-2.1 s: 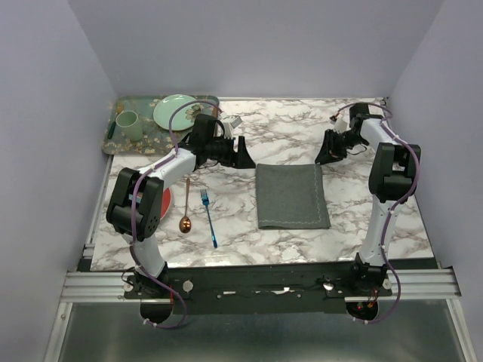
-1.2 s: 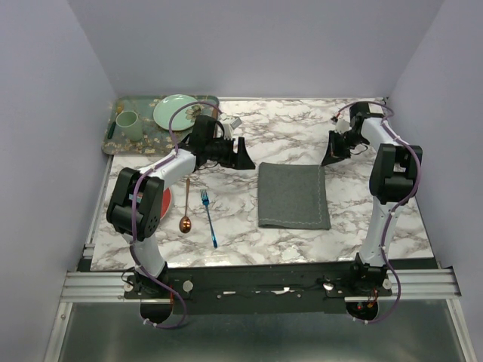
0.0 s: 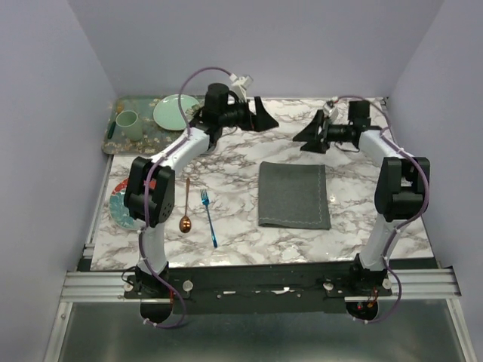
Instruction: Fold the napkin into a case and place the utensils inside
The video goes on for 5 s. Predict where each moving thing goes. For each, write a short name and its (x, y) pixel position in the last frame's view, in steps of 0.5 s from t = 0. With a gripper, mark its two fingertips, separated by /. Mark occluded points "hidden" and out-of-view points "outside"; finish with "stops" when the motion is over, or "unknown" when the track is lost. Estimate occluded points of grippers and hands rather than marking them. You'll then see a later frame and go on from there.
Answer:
robot's left gripper: (264, 122)/(278, 123) (285, 158)/(295, 151) (278, 168)/(287, 159) (274, 176)/(285, 169) (276, 215)/(289, 207) (263, 213)/(276, 206) (266, 218)/(280, 214) (269, 215)/(281, 210) (275, 155)/(286, 146) (274, 163)/(285, 151) (273, 163)/(283, 150)
robot's right gripper: (293, 140)/(300, 149) (291, 163)/(301, 175) (294, 164)/(306, 176) (295, 163)/(307, 174) (296, 188)/(309, 200) (296, 189)/(309, 200) (292, 190)/(306, 201) (295, 175)/(307, 184) (288, 144)/(295, 156) stops

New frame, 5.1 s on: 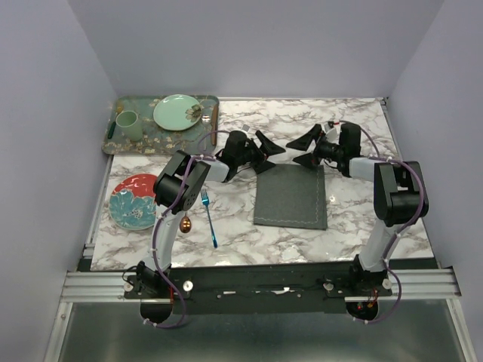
dark grey napkin: (291, 196) (291, 195) (290, 195) (290, 195) (290, 195) (290, 195) (286, 195) (277, 197) (272, 201) stops
robot's left gripper: (273, 163)/(282, 149) (272, 163)/(281, 149) (270, 162)/(279, 149) (269, 162)/(279, 149) (259, 158)/(276, 162) (258, 214)/(264, 231) (246, 204)/(252, 221) (211, 176)/(222, 194) (231, 194)/(234, 213) (252, 228)/(249, 238) (260, 233)/(256, 241)
robot's right gripper: (287, 146)/(292, 159) (282, 152)/(289, 167) (295, 149)/(301, 165) (307, 147)/(312, 163) (307, 133)/(319, 141) (301, 155)/(315, 158) (304, 168)/(317, 169) (298, 198)/(309, 199) (306, 186)/(318, 185) (299, 196)/(303, 197) (302, 203)/(306, 204)

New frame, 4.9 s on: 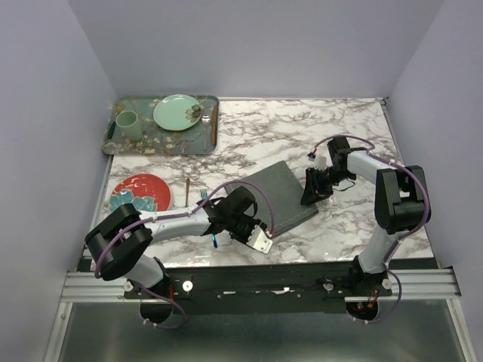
robot's left gripper: (260, 233)/(256, 241) (260, 234)/(254, 244) (265, 225)/(260, 234) (263, 218)/(263, 218) (272, 192)/(272, 192) (274, 173)/(274, 173) (277, 172)/(277, 172) (280, 169)/(280, 169) (276, 158)/(276, 170) (245, 163)/(251, 171) (243, 175)/(248, 180)
robot's right gripper: (302, 203)/(306, 204) (302, 202)/(306, 203) (302, 202)/(306, 203) (302, 203)/(306, 203) (302, 192)/(307, 191) (304, 183)/(309, 183) (301, 186)/(307, 187) (299, 190)/(305, 191) (302, 190)/(302, 190) (301, 190)/(306, 190) (302, 191)/(308, 191)

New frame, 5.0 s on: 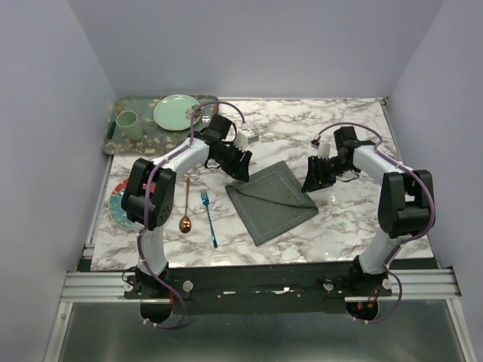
robot's left gripper: (243, 175)/(248, 180) (244, 181)/(245, 182) (243, 184)/(243, 184) (243, 183)/(243, 183) (243, 182)/(243, 182) (244, 183)/(244, 183) (242, 180)/(247, 182) (247, 180)/(249, 181) (246, 190)/(249, 190) (249, 181)/(252, 180) (249, 185)/(252, 184)
robot's right gripper: (302, 191)/(308, 191) (305, 198)/(308, 198) (308, 199)/(308, 199) (309, 198)/(309, 198) (303, 192)/(307, 192) (302, 189)/(306, 189) (292, 192)/(295, 192) (296, 199)/(297, 199) (298, 200)/(300, 200) (294, 192)/(296, 191) (284, 196)/(286, 197)

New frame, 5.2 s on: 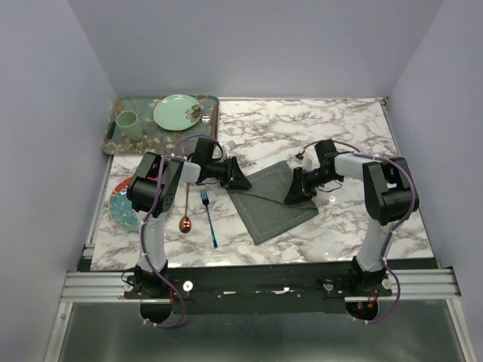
robot's left gripper: (248, 187)/(251, 185) (246, 186)/(250, 183) (254, 175)/(257, 174) (266, 197)/(270, 195) (262, 195)/(265, 192) (263, 182)/(267, 180) (254, 183)/(257, 181) (253, 181)/(257, 178) (238, 174)/(244, 176) (234, 172)/(240, 176) (255, 170)/(259, 175)
robot's right gripper: (285, 201)/(288, 203) (292, 203)/(294, 204) (290, 191)/(292, 192) (288, 202)/(289, 203) (290, 203)/(291, 204) (284, 199)/(287, 203) (287, 208)/(291, 212) (291, 200)/(295, 203) (297, 184)/(302, 184) (298, 199)/(302, 199) (295, 210)/(300, 210)

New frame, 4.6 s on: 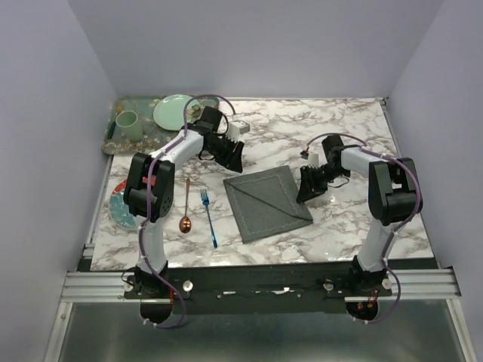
dark grey napkin: (267, 204) (265, 207) (265, 209) (266, 212) stops
robot's left gripper: (236, 167)/(242, 171) (258, 172)/(262, 177) (271, 176)/(272, 178) (273, 182)/(273, 182) (275, 182)/(275, 182) (276, 182)/(276, 182) (276, 181)/(276, 181) (251, 167)/(255, 175) (249, 170)/(252, 179) (244, 170)/(246, 182) (247, 171)/(247, 183)
robot's right gripper: (297, 201)/(301, 201) (295, 210)/(301, 210) (295, 171)/(305, 171) (289, 172)/(299, 173) (286, 173)/(293, 173) (285, 180)/(288, 180) (285, 181)/(287, 181) (286, 183)/(286, 183) stops

